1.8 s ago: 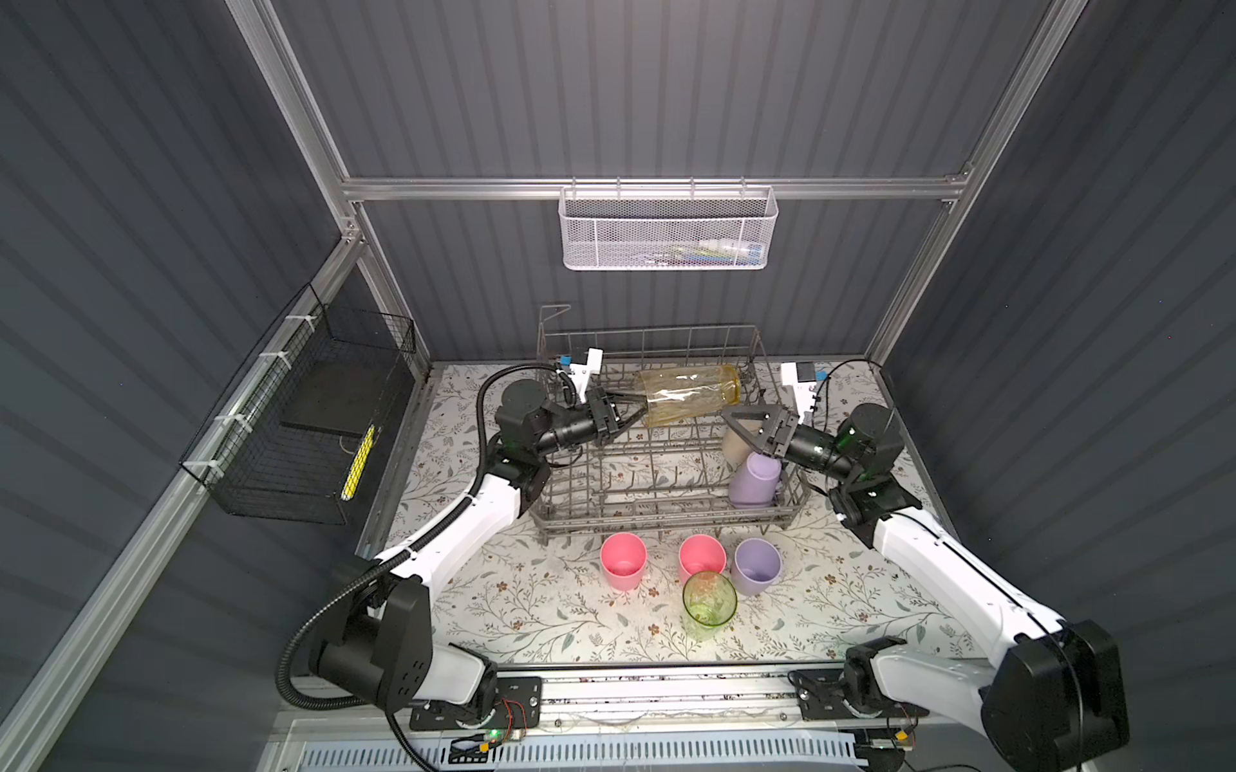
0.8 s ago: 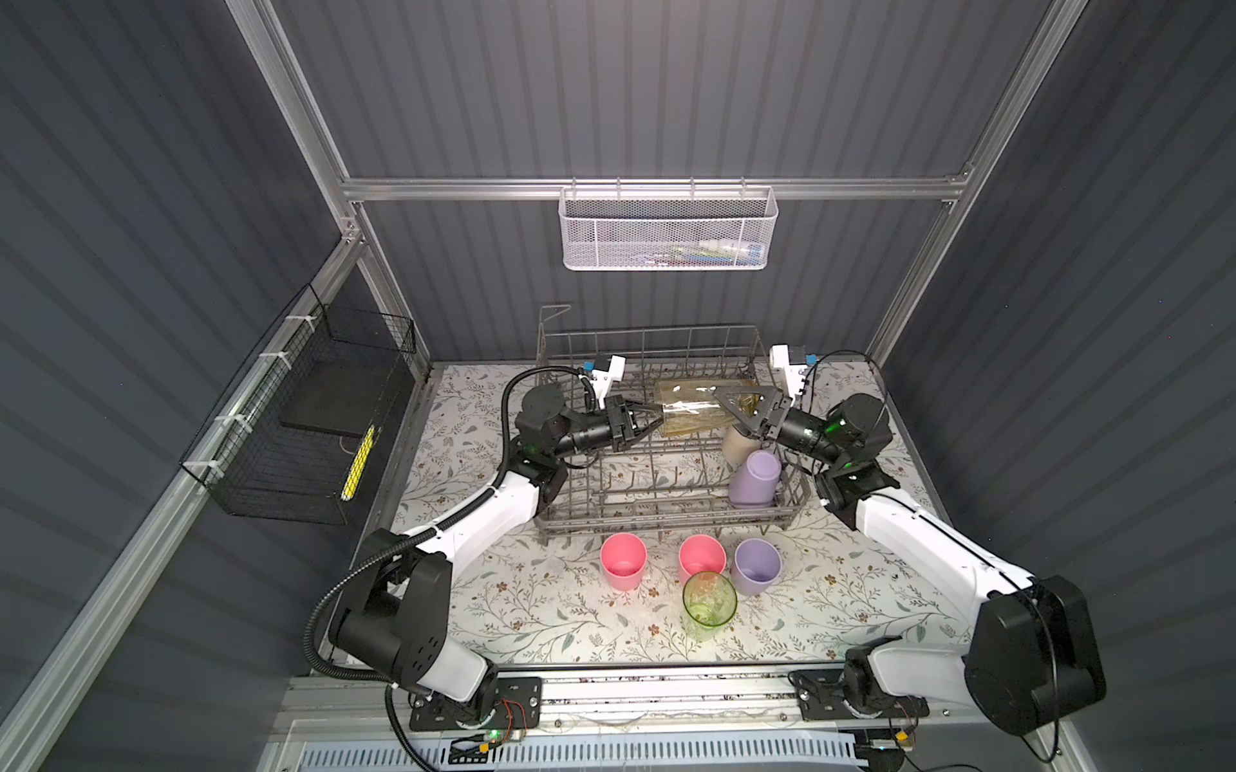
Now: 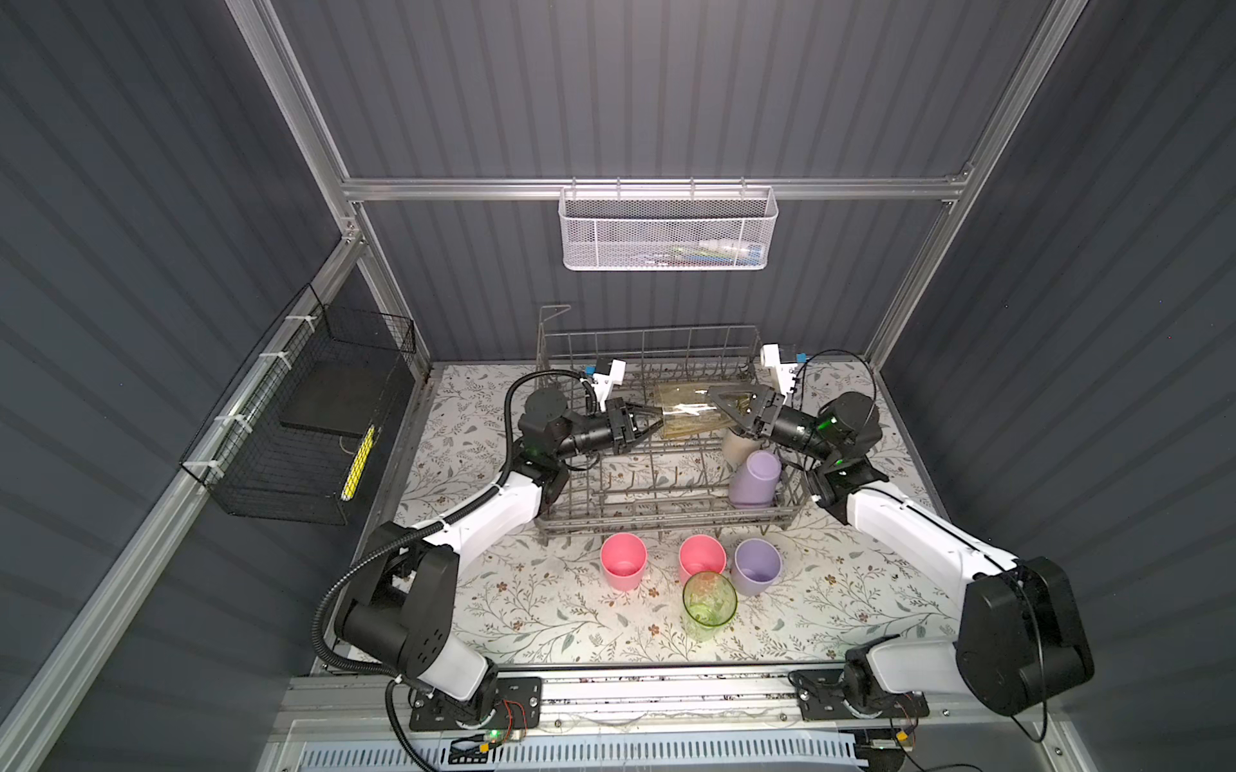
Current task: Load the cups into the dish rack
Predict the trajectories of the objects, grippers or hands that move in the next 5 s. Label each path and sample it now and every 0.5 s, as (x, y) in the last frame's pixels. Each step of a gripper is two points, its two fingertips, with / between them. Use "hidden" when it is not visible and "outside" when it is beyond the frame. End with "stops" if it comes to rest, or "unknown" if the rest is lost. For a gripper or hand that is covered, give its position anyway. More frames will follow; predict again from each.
amber translucent cup: (697, 407) (697, 409) (715, 407) (707, 404) (700, 404) (694, 410) (687, 417) (684, 423) (682, 432) stops
robot's left gripper: (673, 415)/(673, 414) (673, 414)/(673, 414) (663, 410)/(665, 406) (632, 419)/(636, 417) (613, 435)/(619, 434) (612, 443)/(619, 443) stops
robot's right gripper: (707, 394)/(703, 400) (709, 394)/(705, 399) (725, 391)/(723, 395) (737, 371)/(757, 373) (694, 392)/(724, 384) (678, 394)/(708, 384) (672, 403)/(701, 392) (669, 405)/(698, 394) (664, 417)/(692, 406) stops

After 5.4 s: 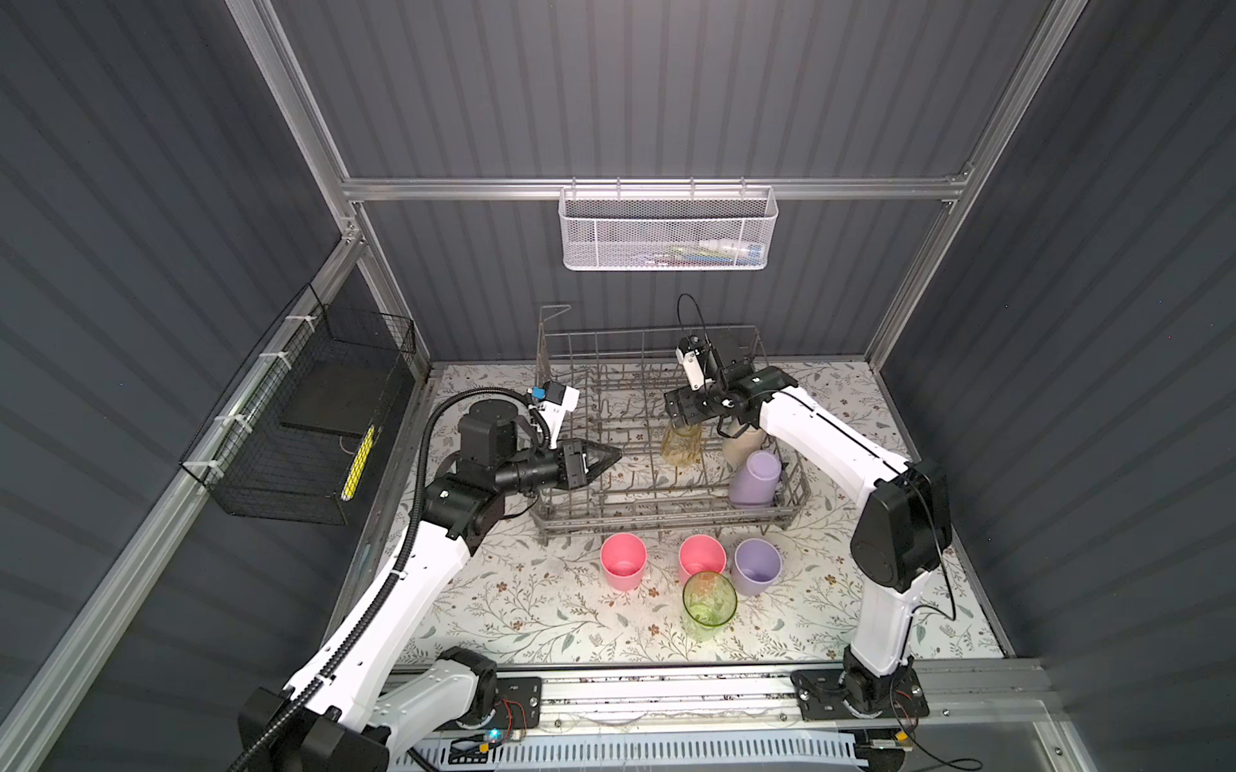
purple cup: (755, 565) (755, 565) (755, 565) (755, 565) (755, 565) (768, 556) (781, 547) (794, 538) (733, 473) (688, 430) (681, 426)
robot's left gripper: (614, 453)/(620, 453) (615, 452)/(620, 452) (622, 447)/(628, 446) (628, 440)/(633, 439) (628, 440)/(633, 439) (626, 439)/(631, 438) (626, 439)/(632, 439) (626, 435)/(633, 434) (628, 414)/(643, 415) (638, 408)/(645, 414) (644, 404)/(638, 411)
robot's right gripper: (667, 409)/(705, 395) (704, 395)/(750, 381) (750, 494)/(793, 480) (773, 560)/(810, 555) (770, 560)/(794, 559) (770, 561)/(784, 562) (781, 564)/(783, 565) (821, 537)/(823, 537) (772, 465)/(773, 465) (714, 431)/(715, 431) (704, 425)/(705, 425)

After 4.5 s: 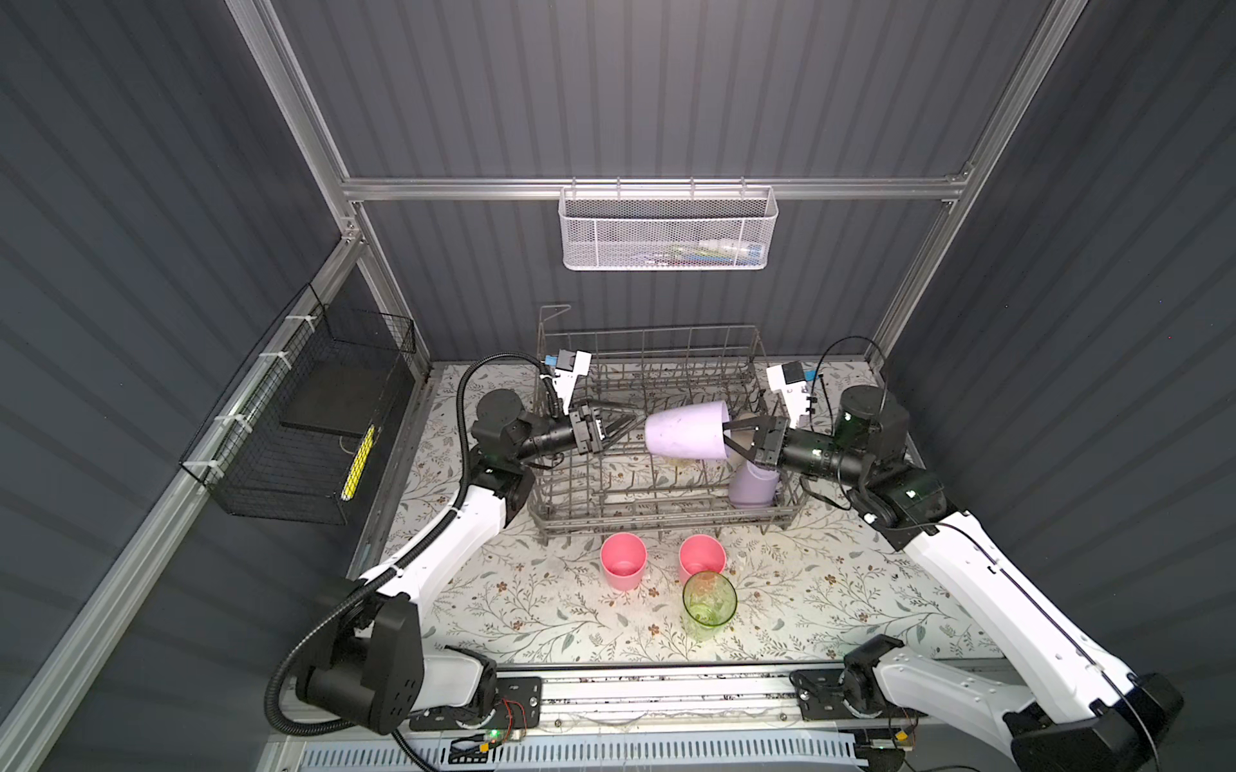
purple cup: (688, 430) (681, 426) (674, 425) (670, 420) (667, 417) (663, 417) (661, 417) (663, 418) (669, 414) (681, 419) (682, 442)
robot's left gripper: (638, 408)/(645, 414) (644, 404)/(638, 411) (648, 407)/(640, 416) (660, 418)/(657, 427) (659, 417)/(656, 426) (660, 418)/(656, 425) (658, 416)/(654, 422) (659, 417)/(656, 422) (660, 414)/(661, 418) (662, 409)/(683, 417) (660, 441)/(688, 453)
robot's right gripper: (714, 431)/(715, 431) (704, 425)/(705, 425) (696, 428)/(696, 429) (692, 420)/(693, 420) (690, 418)/(690, 418) (683, 421)/(683, 422) (682, 419)/(682, 420) (710, 423)/(711, 426) (741, 427)/(744, 431) (786, 444)/(793, 447) (795, 453)/(804, 457)

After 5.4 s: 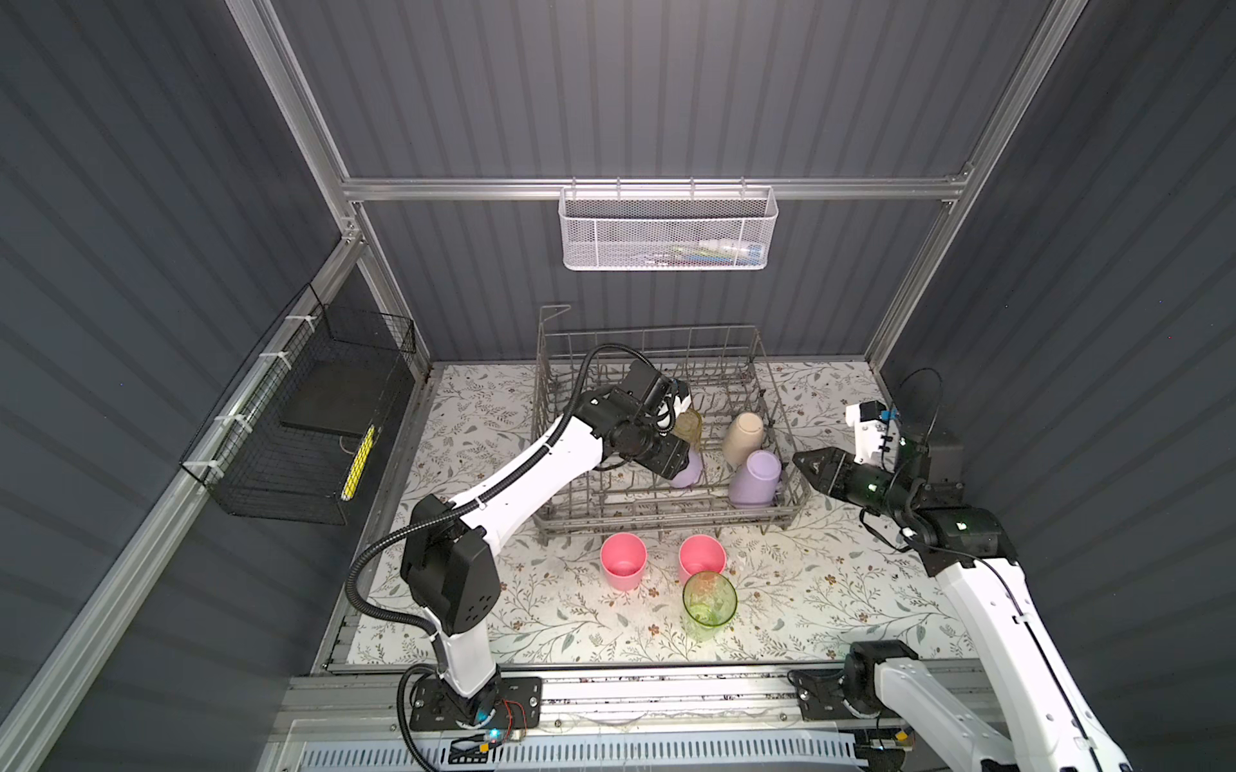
purple cup: (680, 463) (691, 479) (688, 481) stops
robot's left gripper: (656, 448)/(685, 464) (673, 462)/(700, 480) (675, 464)/(701, 483) (674, 468)/(700, 487) (675, 470)/(703, 490) (670, 477)/(704, 501) (668, 463)/(708, 491) (673, 432)/(717, 459) (622, 407)/(673, 430) (596, 411)/(648, 428) (591, 410)/(642, 424)
robot's right gripper: (795, 457)/(803, 460) (795, 459)/(804, 463) (795, 464)/(804, 468) (796, 466)/(805, 470) (796, 466)/(805, 471) (795, 468)/(805, 472) (795, 467)/(805, 471) (794, 465)/(804, 469) (789, 480)/(802, 480) (737, 568)/(757, 557) (724, 578)/(744, 567)

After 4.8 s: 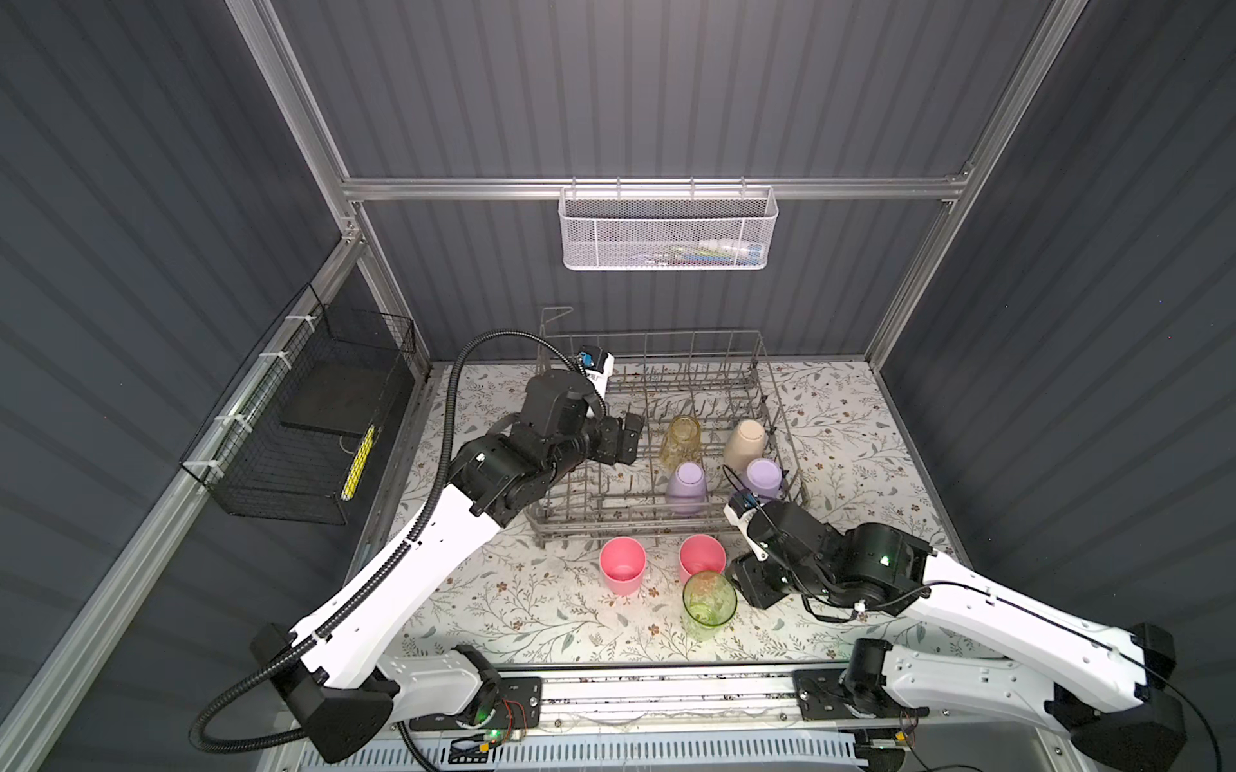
green translucent cup: (707, 604) (708, 606) (710, 607) (714, 609) (724, 596) (721, 537) (696, 465) (688, 444) (681, 432) (675, 426) (670, 430)
robot's left gripper: (590, 407)/(642, 421) (593, 410)/(643, 424) (594, 411)/(644, 425) (597, 412)/(646, 426) (595, 411)/(645, 425) (608, 416)/(655, 432) (615, 403)/(642, 420) (635, 409)/(646, 429) (640, 417)/(647, 434) stops
robot's right gripper: (728, 576)/(749, 564) (722, 589)/(739, 579) (724, 595)/(734, 590) (729, 595)/(732, 594) (747, 585)/(749, 584) (763, 518)/(764, 517) (720, 456)/(721, 456) (716, 442)/(716, 442) (705, 433)/(705, 433) (696, 426)/(695, 427) (689, 431)/(688, 432)

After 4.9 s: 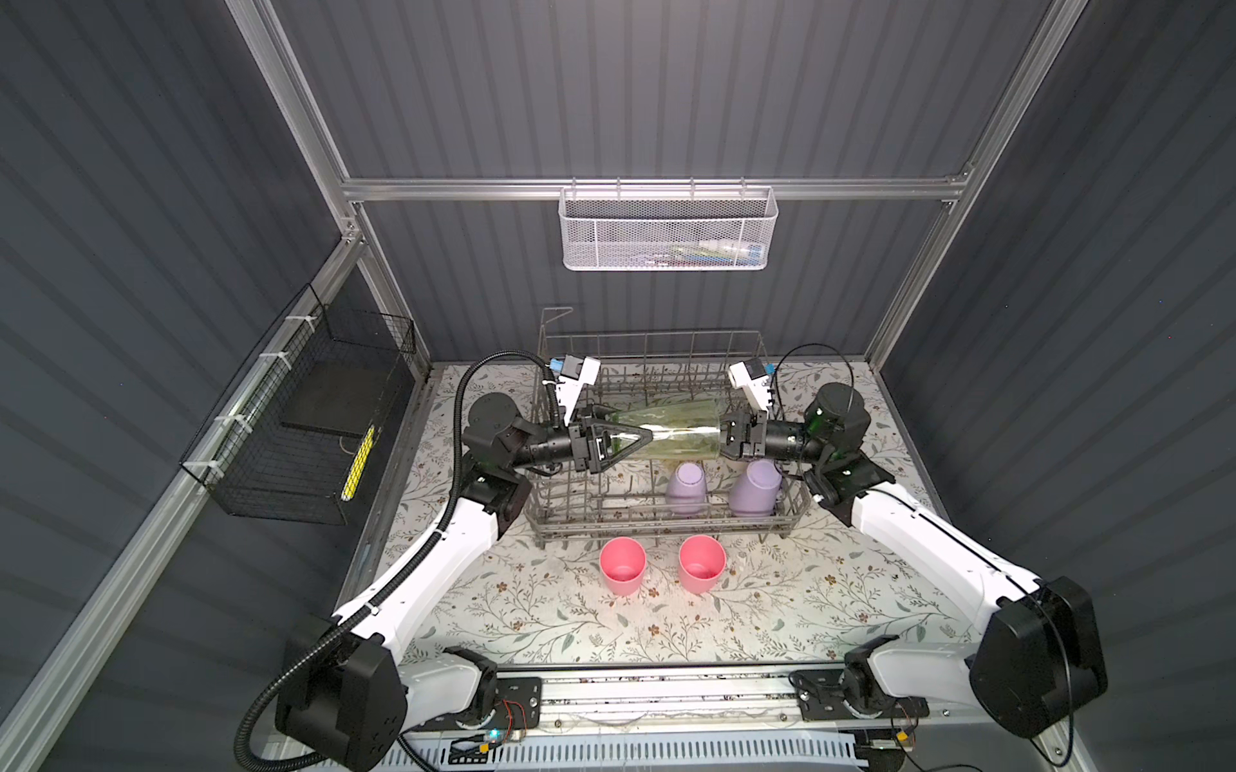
green translucent cup: (670, 430) (670, 428) (667, 428) (664, 427) (659, 415) (646, 402) (623, 403) (606, 427) (611, 435) (615, 444) (616, 444)
robot's left gripper: (648, 421)/(652, 434) (648, 424)/(651, 438) (648, 425)/(651, 437) (647, 425)/(651, 436) (645, 425)/(651, 435) (616, 383)/(641, 391) (584, 390)/(617, 394) (581, 410)/(613, 417) (598, 425)/(629, 434) stops
robot's right gripper: (688, 432)/(688, 432) (688, 429)/(688, 429) (685, 432)/(684, 432) (686, 430)/(685, 431) (715, 423)/(712, 425) (765, 435)/(772, 434) (782, 463)/(797, 463) (782, 469)/(798, 469) stops

